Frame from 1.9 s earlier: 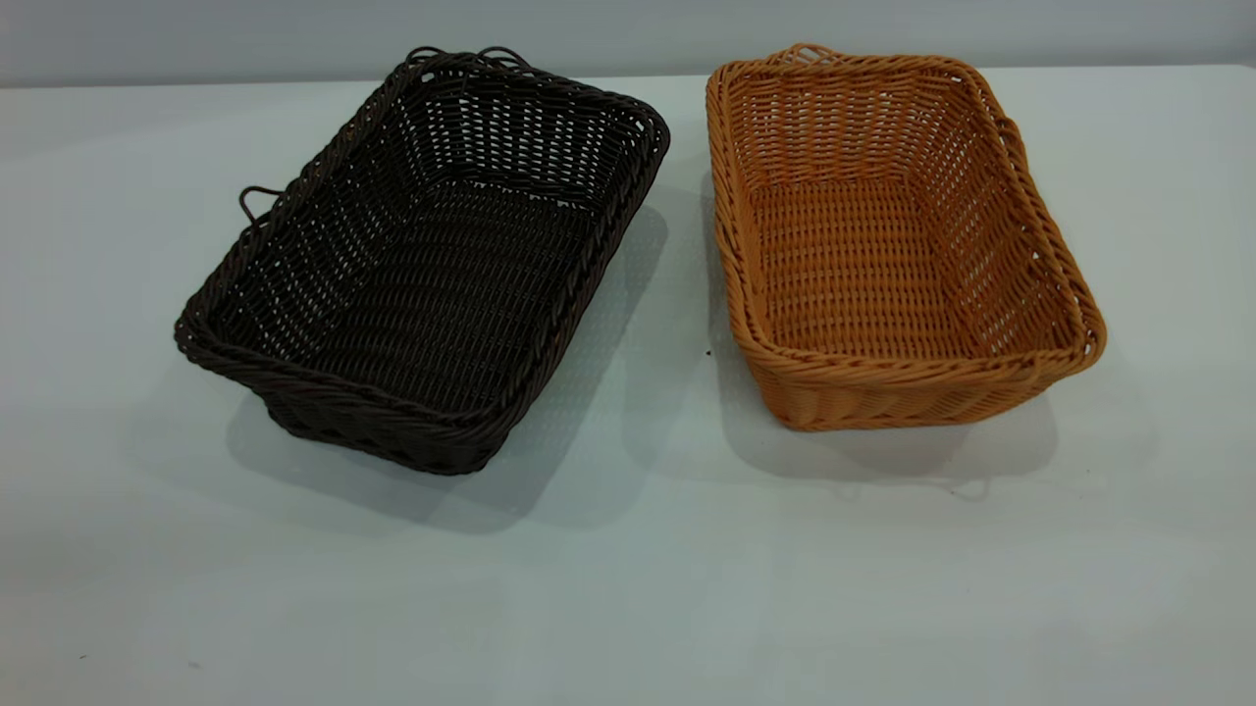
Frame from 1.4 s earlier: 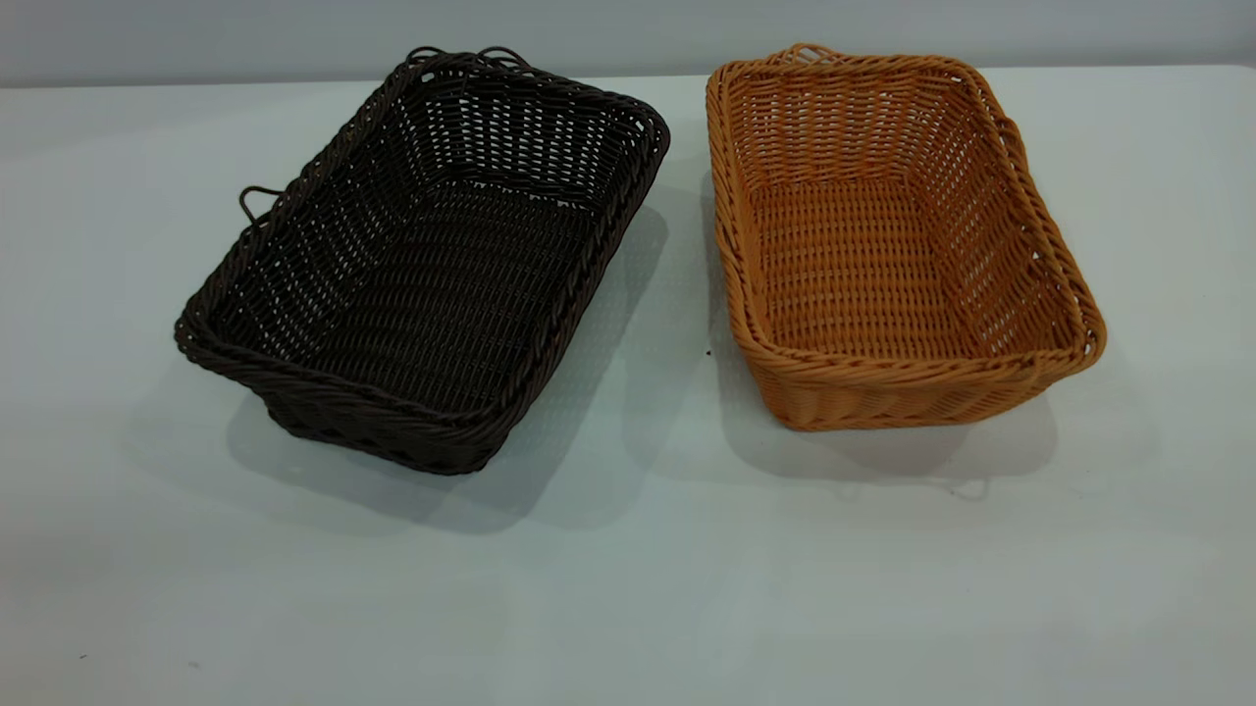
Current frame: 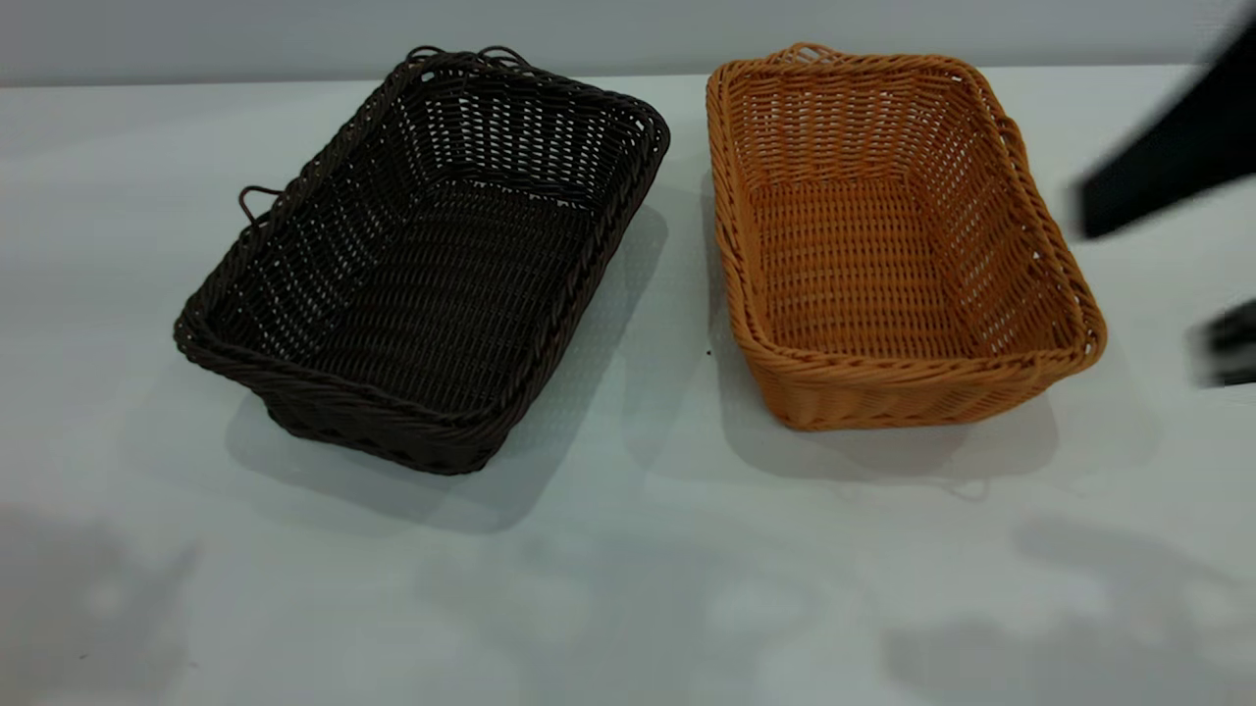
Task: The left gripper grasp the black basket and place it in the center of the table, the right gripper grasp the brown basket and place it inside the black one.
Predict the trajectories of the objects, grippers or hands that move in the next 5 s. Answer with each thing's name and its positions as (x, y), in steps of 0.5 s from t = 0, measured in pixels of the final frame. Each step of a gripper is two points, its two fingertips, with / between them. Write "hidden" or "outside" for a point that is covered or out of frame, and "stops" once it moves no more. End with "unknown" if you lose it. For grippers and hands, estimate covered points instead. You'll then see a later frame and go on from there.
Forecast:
black wicker basket: (428, 261) (428, 261) (428, 261) (428, 261) (428, 261) (427, 262) (426, 268) (428, 280) (524, 330) (553, 340) (553, 336)
brown wicker basket: (893, 239) (893, 239) (893, 239) (893, 239) (893, 239) (893, 239) (882, 192) (853, 75) (856, 14) (879, 5) (788, 21)
robot's left gripper: outside outside outside outside (233, 45)/(299, 44) (296, 161)/(357, 166) (325, 200)/(341, 202) (337, 188)/(346, 193) (516, 185)/(518, 196) (554, 184)/(555, 199) (560, 83)/(569, 147)
robot's right gripper: (1085, 233)/(1183, 341) (759, 347)/(816, 455) (822, 363)/(861, 454) (850, 349)/(876, 430) (834, 346)/(858, 427) (834, 347)/(858, 428) (841, 386)/(849, 410) (929, 186)/(935, 196) (984, 57)/(991, 69) (986, 32)/(993, 44) outside

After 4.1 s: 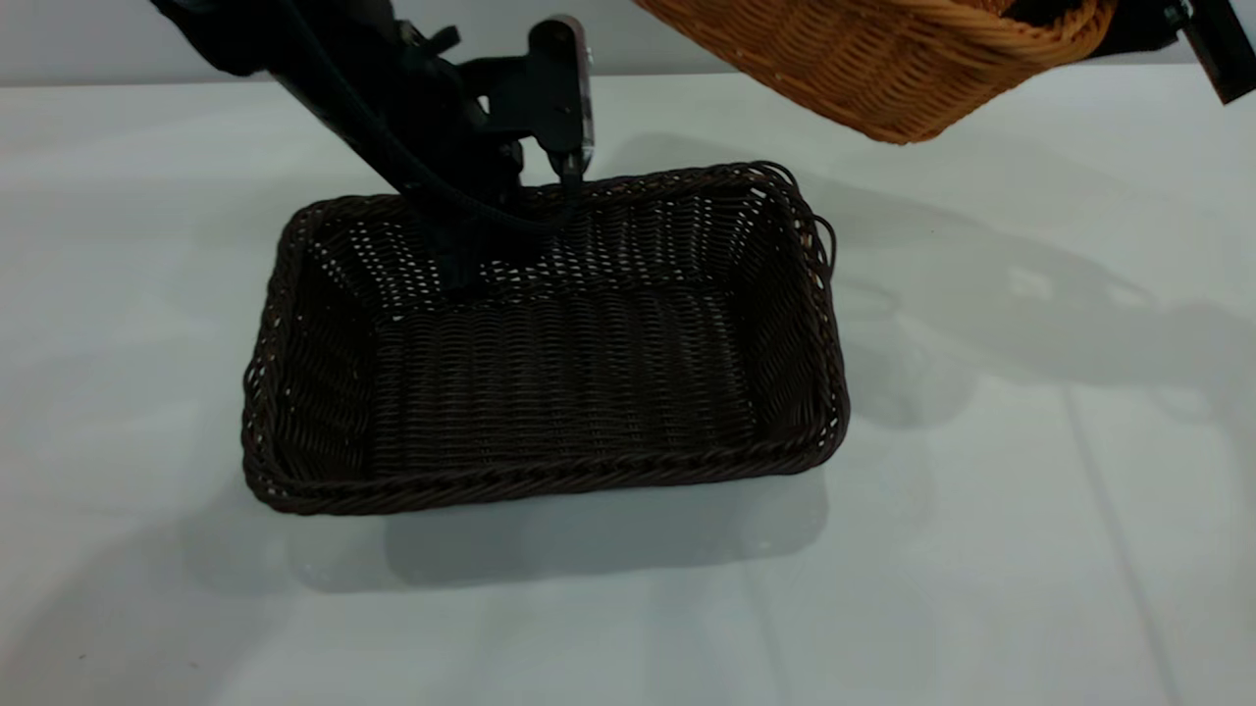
brown wicker basket: (863, 8) (878, 5) (760, 26) (641, 48) (555, 131) (516, 252) (534, 257) (562, 258) stops
robot's left gripper: (543, 184)/(544, 195) (553, 178)/(555, 202) (566, 0)/(577, 71) outside outside outside outside outside outside stops
robot's right gripper: (984, 41)/(990, 53) (998, 13)/(1005, 25) outside outside (738, 142)/(750, 148) (758, 318)/(769, 322) (729, 310)/(789, 331) (732, 230)/(811, 252) (793, 120)/(878, 131) outside outside

